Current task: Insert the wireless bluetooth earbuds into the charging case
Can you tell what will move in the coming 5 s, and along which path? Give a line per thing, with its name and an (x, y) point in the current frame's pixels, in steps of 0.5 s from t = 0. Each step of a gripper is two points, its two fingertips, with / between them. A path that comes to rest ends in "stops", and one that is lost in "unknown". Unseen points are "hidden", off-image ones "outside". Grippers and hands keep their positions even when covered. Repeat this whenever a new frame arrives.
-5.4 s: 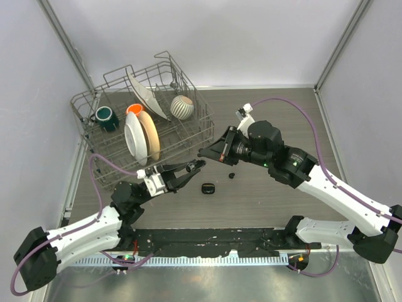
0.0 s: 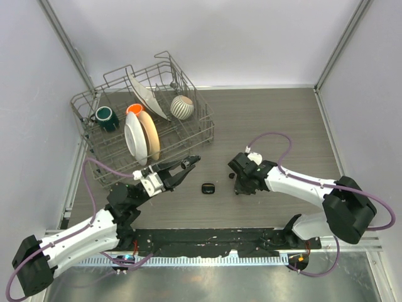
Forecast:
robot's left gripper: (190, 158)/(194, 164) (190, 159)/(194, 165) (190, 159)/(194, 165) (190, 160)/(194, 165) (197, 162)/(200, 168) (197, 161)/(200, 167) (195, 159)/(198, 165) (195, 156)/(200, 167) (196, 159)/(199, 166) (198, 160)/(201, 167) (200, 162)/(203, 170)
robot's right gripper: (238, 191)/(240, 192) (238, 191)/(241, 191) (235, 190)/(245, 192) (226, 169)/(237, 170) (208, 159)/(218, 154) (194, 161)/(201, 160) (192, 164)/(196, 164) stops

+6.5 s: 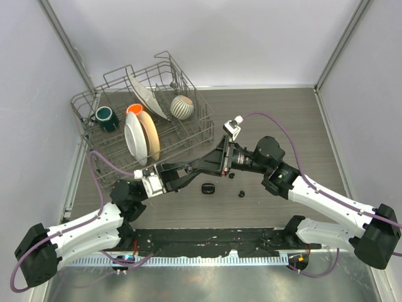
robot's right gripper: (192, 165)/(193, 168) (193, 167)/(194, 169) (195, 167)/(194, 170) (196, 163)/(194, 168) (197, 162)/(196, 169) (207, 159)/(210, 160) (199, 163)/(209, 165) (196, 163)/(199, 166) (197, 165)/(197, 166) (199, 161)/(203, 165) (194, 159)/(196, 163)

